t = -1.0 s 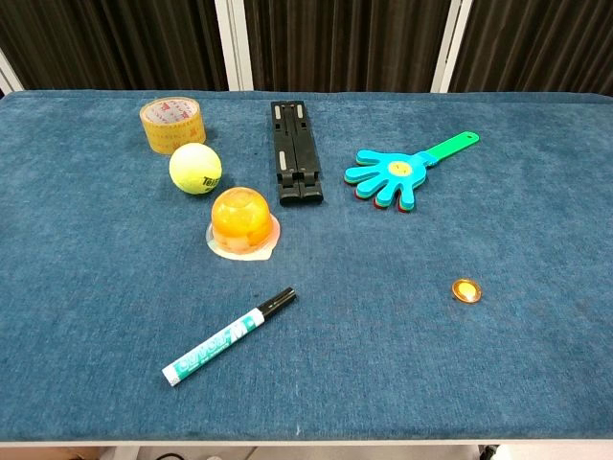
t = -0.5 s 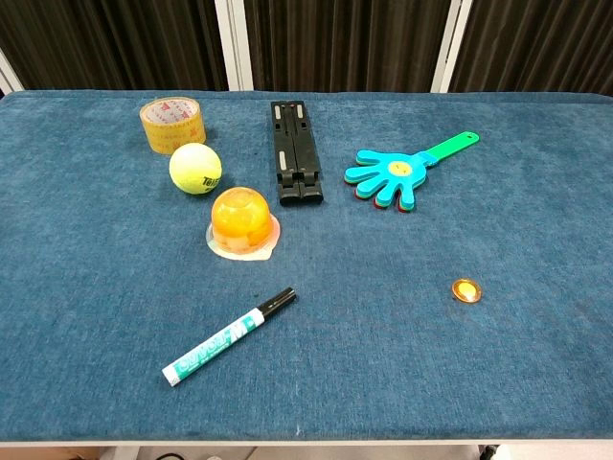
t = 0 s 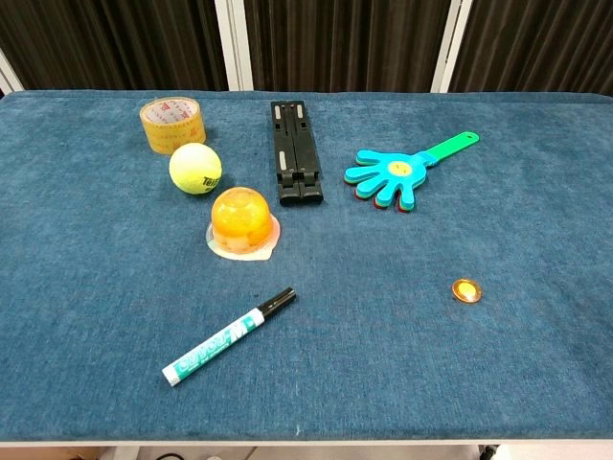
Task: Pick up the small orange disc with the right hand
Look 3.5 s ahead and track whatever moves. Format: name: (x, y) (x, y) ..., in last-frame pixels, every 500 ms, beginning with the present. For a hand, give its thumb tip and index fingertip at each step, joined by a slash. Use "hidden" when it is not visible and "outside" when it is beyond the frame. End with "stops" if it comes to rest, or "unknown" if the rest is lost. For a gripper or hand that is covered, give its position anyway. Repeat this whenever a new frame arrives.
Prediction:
small orange disc: (466, 290) (466, 290) (466, 290) (466, 290) (466, 289) (459, 262) (409, 148) (365, 43)
robot hand: outside (553, 282)/(502, 208) (508, 304)/(467, 246) (481, 306)/(453, 266) (469, 302)/(456, 279) (462, 273)/(447, 249) (412, 157)/(398, 137) (367, 50)/(359, 32)

